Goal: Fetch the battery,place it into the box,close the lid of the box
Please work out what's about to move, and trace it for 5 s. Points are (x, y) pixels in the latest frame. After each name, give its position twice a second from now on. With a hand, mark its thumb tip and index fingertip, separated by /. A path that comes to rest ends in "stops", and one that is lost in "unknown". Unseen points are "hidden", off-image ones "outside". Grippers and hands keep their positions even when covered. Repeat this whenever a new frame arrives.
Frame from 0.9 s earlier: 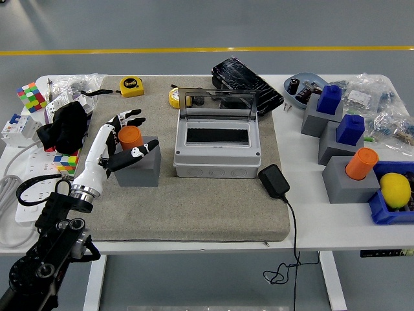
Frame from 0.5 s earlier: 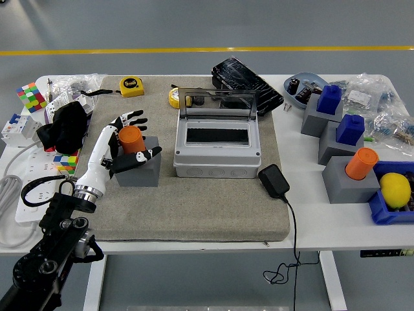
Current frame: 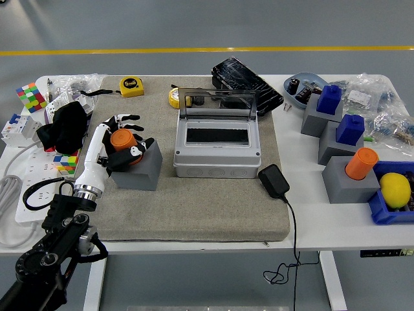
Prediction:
orange cylindrical battery: (127, 146) (133, 145) (162, 131) (197, 129) (205, 130) (205, 132) (211, 135) (215, 136) stops
tinted transparent box lid: (217, 104) (217, 104) (217, 104) (217, 104) (217, 104) (217, 104) (217, 104) (218, 104) (219, 107) (221, 116) (219, 130)
white and black robot hand: (153, 139)/(139, 117) (157, 134)/(145, 126) (189, 127)/(177, 120) (225, 138)/(218, 117) (228, 145)/(227, 115) (228, 146)/(230, 104) (239, 142)/(239, 89) (237, 125)/(233, 73) (231, 124)/(224, 75) (243, 150)/(240, 105) (257, 170)/(256, 128)
human hand on the left: outside (23, 1)/(17, 4) (47, 4)/(42, 8) (29, 9)/(24, 16) (53, 31)/(51, 40) (76, 49)/(73, 56) (99, 47)/(95, 54) (113, 47)/(110, 53) (111, 51)/(109, 57) (114, 53)/(112, 60) (120, 53)/(118, 60)
human hand on the right: outside outside outside outside outside (224, 24)/(228, 34) (229, 60)/(247, 74) (228, 98)/(260, 114) (225, 110)/(260, 127) (228, 108)/(262, 126) (224, 112)/(261, 124)

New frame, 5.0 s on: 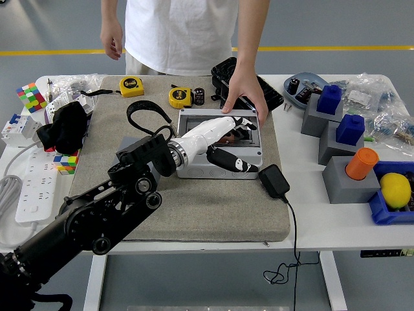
white and black robot hand: (257, 170)/(256, 128) (244, 126)/(234, 85) (146, 91)/(129, 63) (120, 106)/(107, 82) (109, 104)/(96, 84) (108, 100)/(98, 80) (108, 101)/(98, 81) (110, 100)/(100, 80) (111, 103)/(102, 83) stops
human hand on the right: (224, 112)/(261, 124) (224, 113)/(261, 125) (185, 62)/(208, 65) outside outside outside outside outside outside outside outside

